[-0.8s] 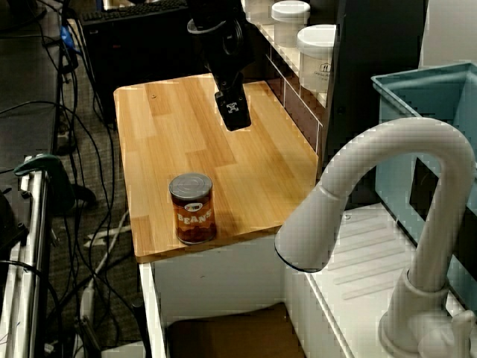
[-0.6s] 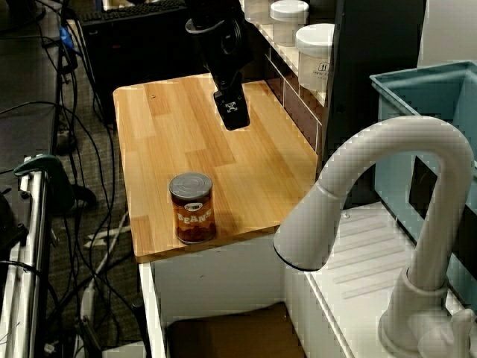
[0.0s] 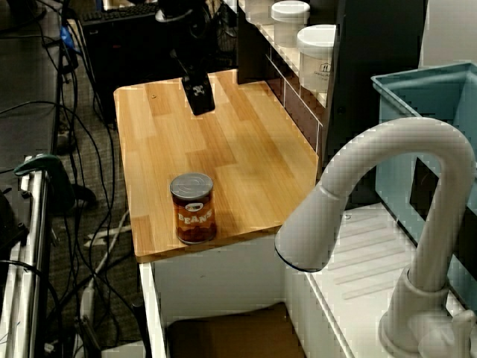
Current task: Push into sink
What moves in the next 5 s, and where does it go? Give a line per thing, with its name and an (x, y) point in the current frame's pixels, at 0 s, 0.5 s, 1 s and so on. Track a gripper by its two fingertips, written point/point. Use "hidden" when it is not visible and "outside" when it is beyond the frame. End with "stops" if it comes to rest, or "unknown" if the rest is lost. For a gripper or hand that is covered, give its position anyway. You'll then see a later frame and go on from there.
can of beans: (193, 208) (193, 208) (193, 208) (193, 208) (193, 208) (193, 208) (198, 210) (209, 216) (223, 252) (247, 318) (261, 357)
black robot gripper: (204, 112)/(200, 88) (173, 129)/(172, 103) (156, 146)/(160, 119) (161, 163)/(169, 136) (162, 180)/(177, 153) (163, 194)/(182, 166) (170, 203)/(191, 176) (181, 211)/(204, 185) (192, 225)/(215, 199) (204, 242)/(227, 214) (211, 254)/(233, 224)

